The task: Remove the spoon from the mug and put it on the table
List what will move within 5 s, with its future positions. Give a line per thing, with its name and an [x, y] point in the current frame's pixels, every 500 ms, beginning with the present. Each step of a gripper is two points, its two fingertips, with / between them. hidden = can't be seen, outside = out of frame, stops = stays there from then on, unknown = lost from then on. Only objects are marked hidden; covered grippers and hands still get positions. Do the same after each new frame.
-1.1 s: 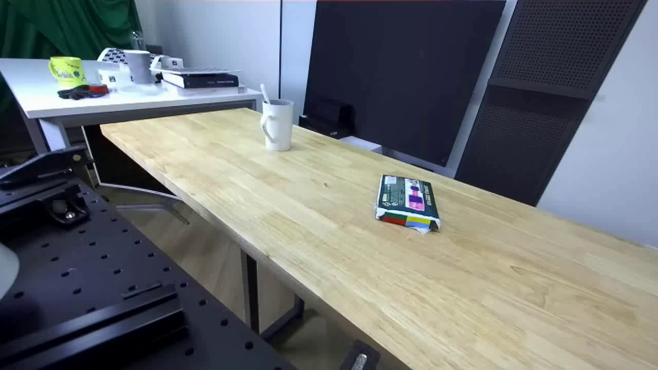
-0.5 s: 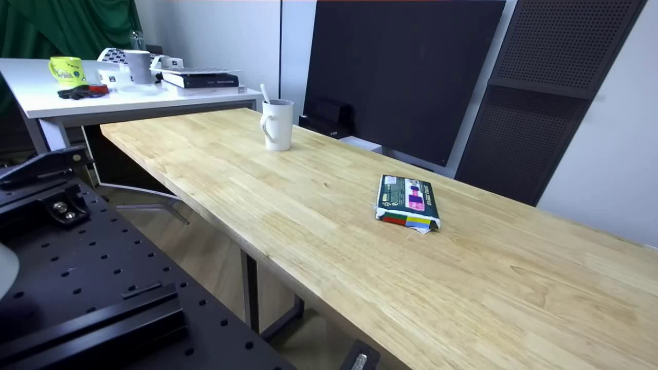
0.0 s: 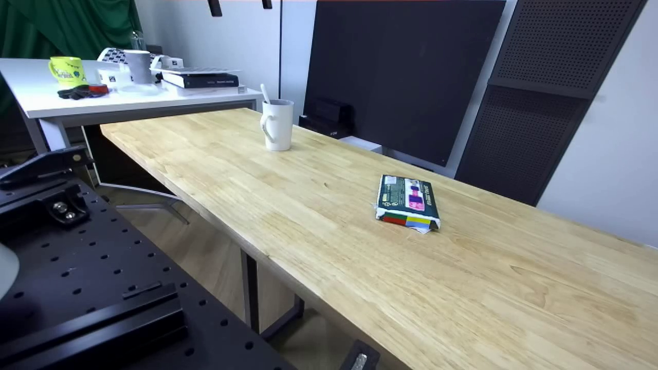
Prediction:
white-handled spoon: [273, 114] [273, 114] [273, 114] [273, 114] [273, 114] [273, 114] [273, 114] [273, 114] [275, 114] [278, 112] [285, 99]
gripper: [266, 9]/[220, 16] [278, 45]/[237, 49] [280, 61]/[244, 66] [278, 74]/[245, 80] [276, 83]/[245, 89] [277, 85]/[248, 92] [281, 86]/[252, 93] [280, 86]/[252, 94] [276, 88]/[259, 93] [274, 88]/[269, 90] [283, 76]/[278, 77]

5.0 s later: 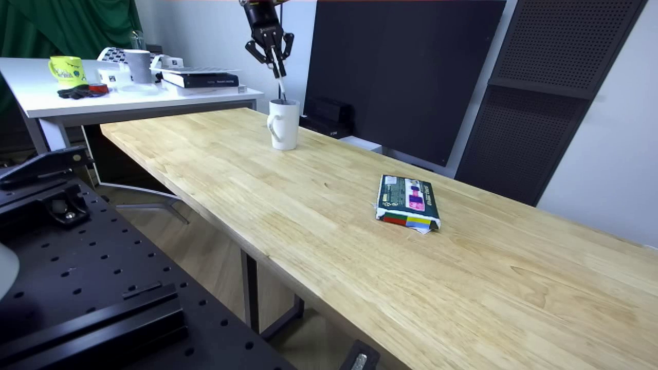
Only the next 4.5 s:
white-handled spoon: [285, 99] [299, 74] [313, 49] [324, 83] [291, 119] [267, 141] [259, 158] [255, 168] stops
gripper: [283, 76]/[278, 77] [290, 44]/[285, 45] [312, 20]/[306, 21] [327, 55]/[321, 55] [296, 98]/[289, 98] [265, 121]/[259, 121] [254, 130]/[248, 130] [263, 122]/[239, 120] [279, 85]/[246, 85] [284, 60]/[254, 61]

